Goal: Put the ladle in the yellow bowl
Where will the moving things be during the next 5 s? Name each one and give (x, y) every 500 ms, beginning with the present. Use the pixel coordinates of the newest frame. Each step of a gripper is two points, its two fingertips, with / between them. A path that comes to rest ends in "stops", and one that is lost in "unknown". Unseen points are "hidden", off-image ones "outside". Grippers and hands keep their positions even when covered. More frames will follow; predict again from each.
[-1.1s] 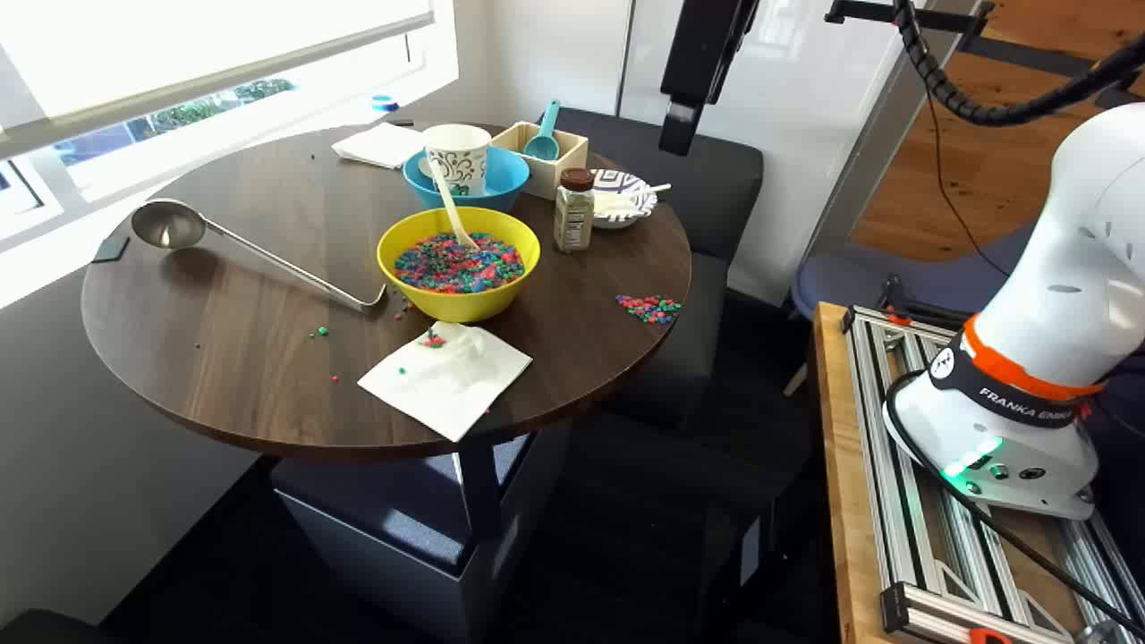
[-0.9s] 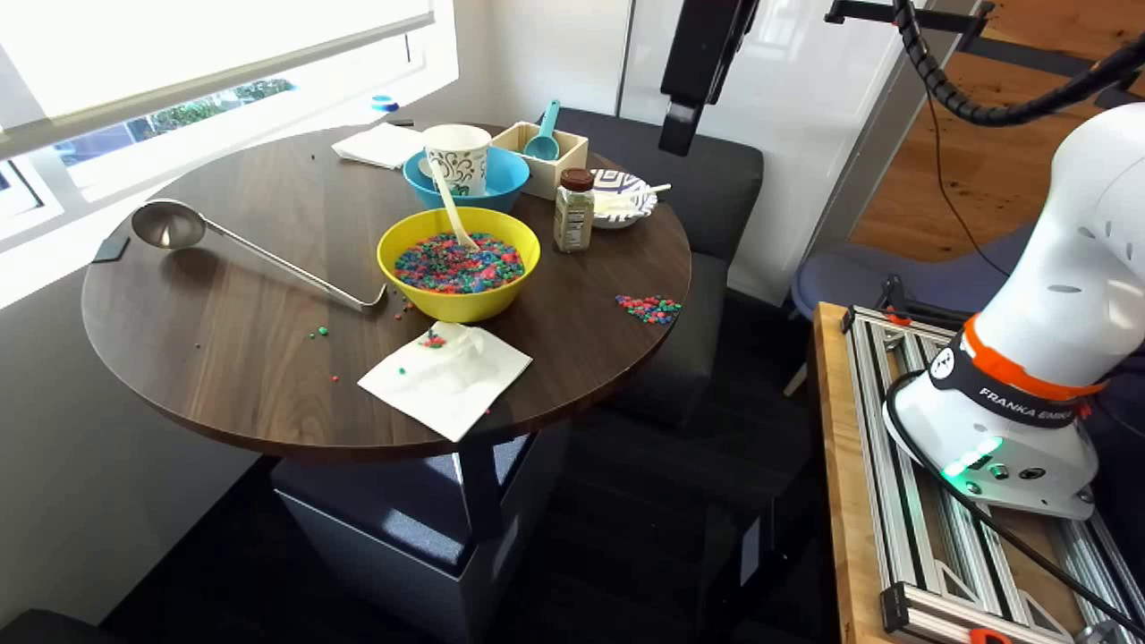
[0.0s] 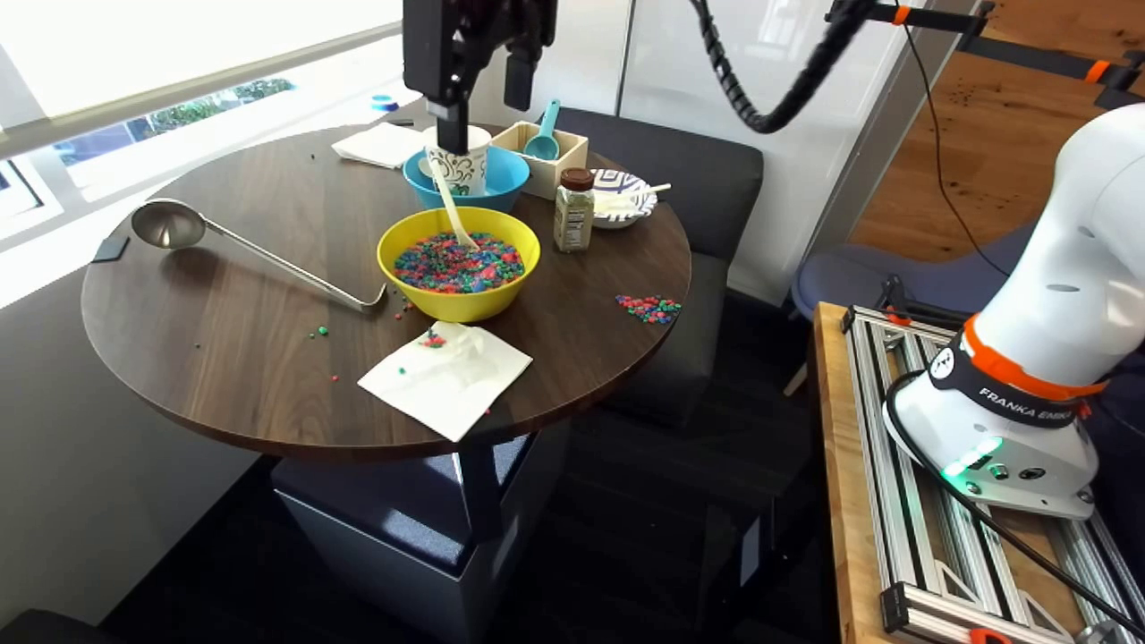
metal ladle: (243, 245) (243, 245) (243, 245) (243, 245) (243, 245) (243, 245) (243, 245) (243, 245) (235, 246) (191, 233) (123, 164)
gripper: (516, 107)/(458, 149) (502, 104)/(443, 145) (501, 101)/(442, 142) (453, 93)/(397, 131) (405, 153)/(363, 196) (385, 205)/(341, 252) (325, 220)/(271, 262) (341, 265)/(312, 287) (320, 293)/(318, 295) (298, 287)/(296, 289) (189, 230)/(185, 231)

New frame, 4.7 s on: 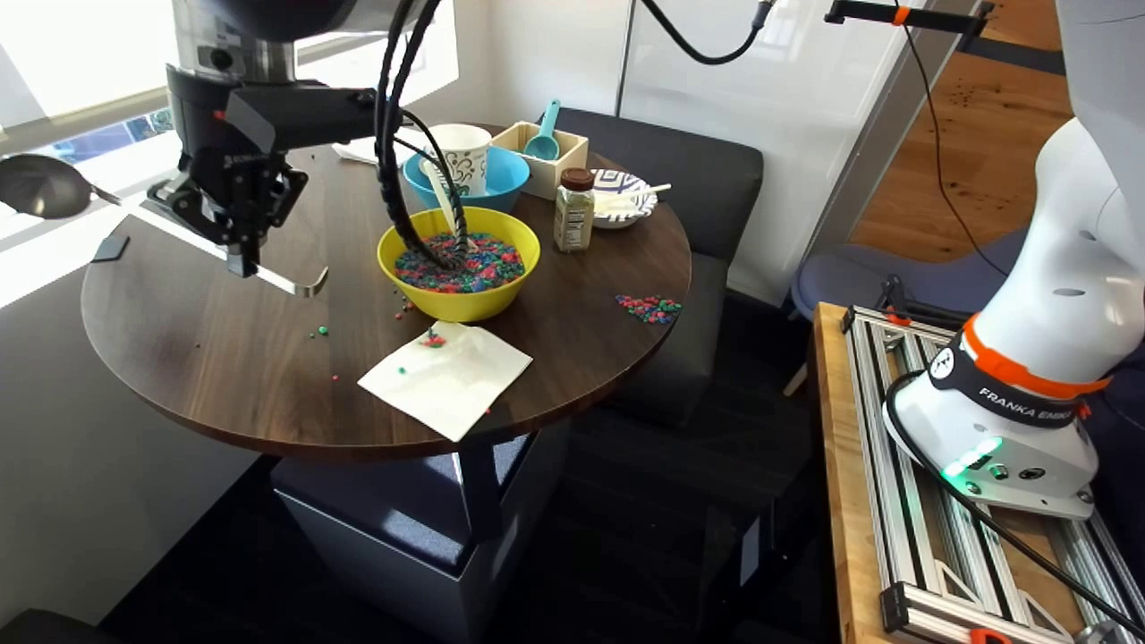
metal ladle: (140, 215) (129, 120) (388, 43) (435, 89) (482, 135) (507, 173) (491, 174) (536, 184) (557, 185) (577, 196) (588, 244)
yellow bowl of colorful beads: (458, 265) (458, 265) (458, 265) (458, 265) (458, 265) (457, 265) (447, 263) (450, 265) (467, 273) (480, 279) (480, 279)
white plastic spoon: (447, 209) (449, 211) (449, 211) (449, 212) (449, 214) (448, 213) (454, 212) (493, 226) (514, 244) (532, 259) (535, 255)
white paper napkin: (446, 377) (446, 377) (446, 377) (446, 377) (446, 377) (444, 377) (429, 376) (424, 376) (406, 377) (392, 377) (392, 377)
gripper: (250, 272)/(247, 273) (245, 173)/(241, 174) (503, 49)/(501, 50) (651, 74)/(650, 76) (642, 93)/(642, 96) (589, 144)/(589, 147) (565, 143)/(565, 146) (619, 128)/(621, 131) (642, 127)/(643, 130) (642, 133)/(643, 135) (602, 126)/(610, 147)

